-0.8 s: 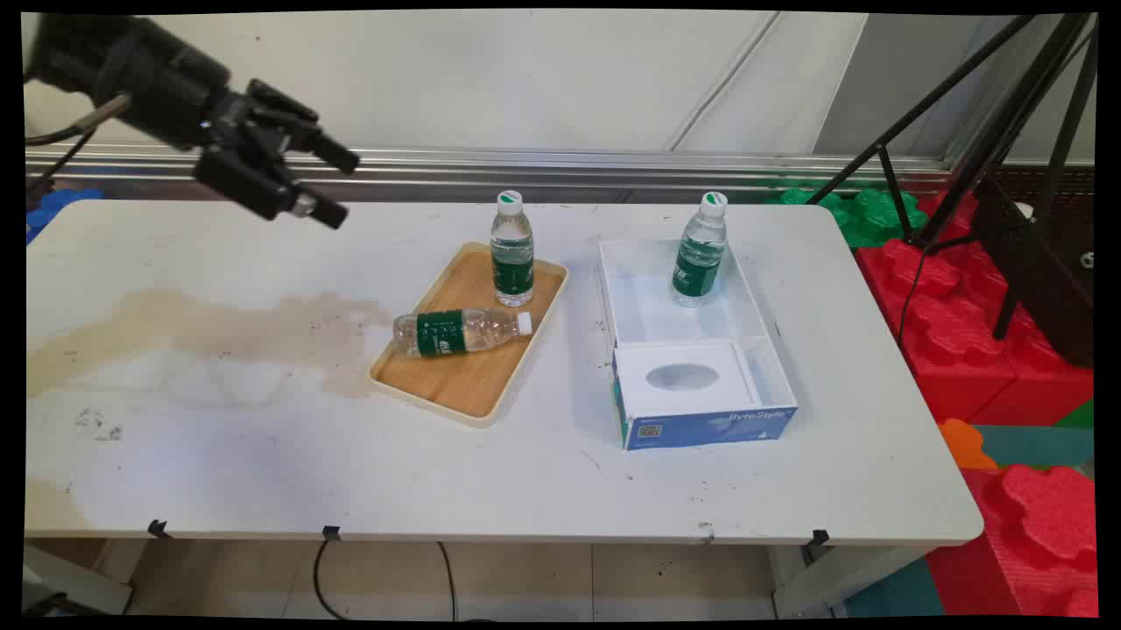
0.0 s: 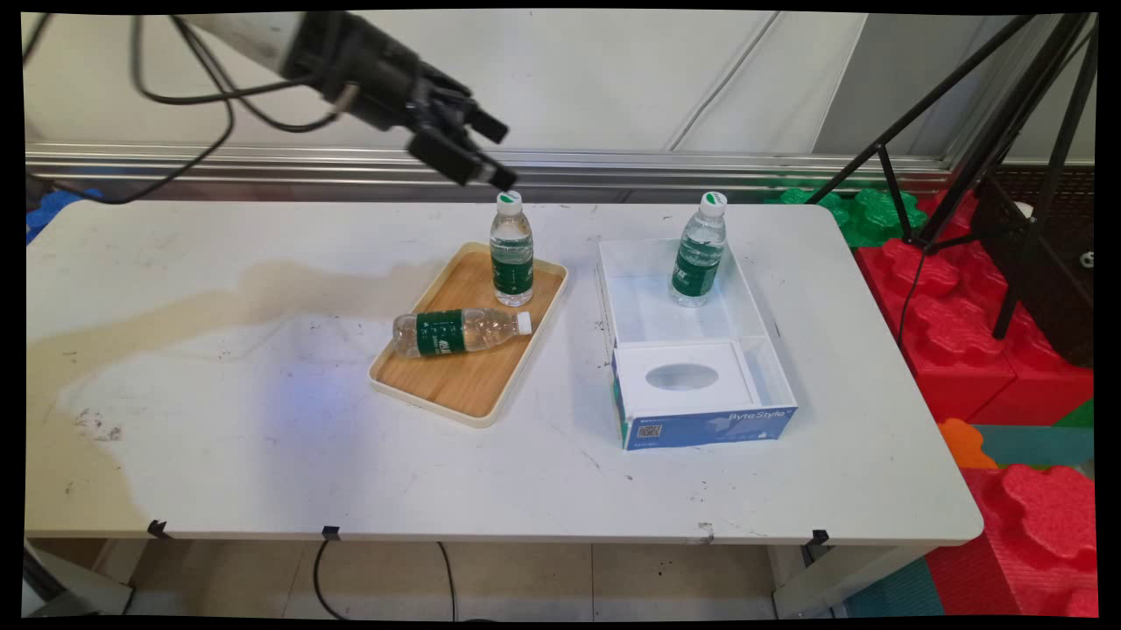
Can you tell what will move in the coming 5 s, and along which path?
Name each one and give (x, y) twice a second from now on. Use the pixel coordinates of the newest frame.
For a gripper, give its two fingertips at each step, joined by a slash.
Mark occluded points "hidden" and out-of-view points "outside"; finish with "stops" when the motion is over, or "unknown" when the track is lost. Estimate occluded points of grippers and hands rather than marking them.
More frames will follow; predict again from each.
water bottle with green label: (699, 254) (699, 254) (699, 254) (699, 254) (699, 254) (700, 250) (701, 248) (698, 235) (691, 210) (654, 192) (606, 178)
black two-finger gripper: (511, 180)/(504, 133) (587, 196)/(573, 150) (635, 216)/(620, 172) (677, 237)/(661, 195) (702, 254)/(688, 212) (717, 252)/(707, 222) (722, 250)/(713, 227) (720, 236)/(712, 212) (713, 212)/(705, 186) (676, 195)/(667, 167) (629, 181)/(619, 151)

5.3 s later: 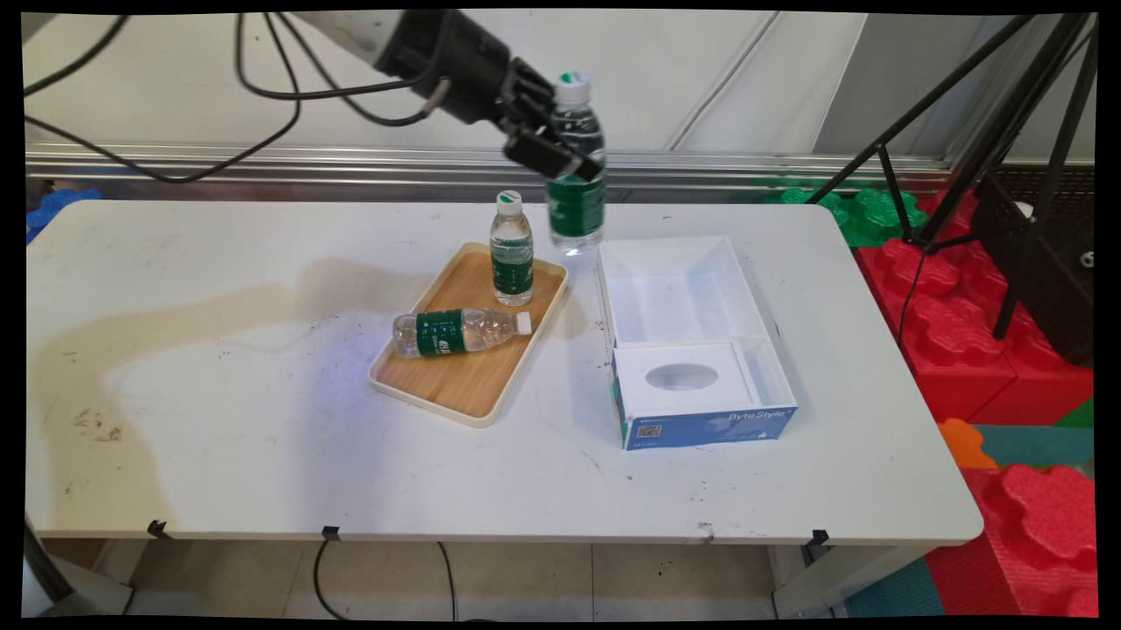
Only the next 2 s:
water bottle with green label: (575, 168) (497, 217) (456, 264) (450, 300) (457, 324)
black two-finger gripper: (597, 171)/(587, 140) (515, 220)/(510, 184) (473, 272)/(472, 234) (466, 309)/(465, 271) (473, 331)/(471, 294)

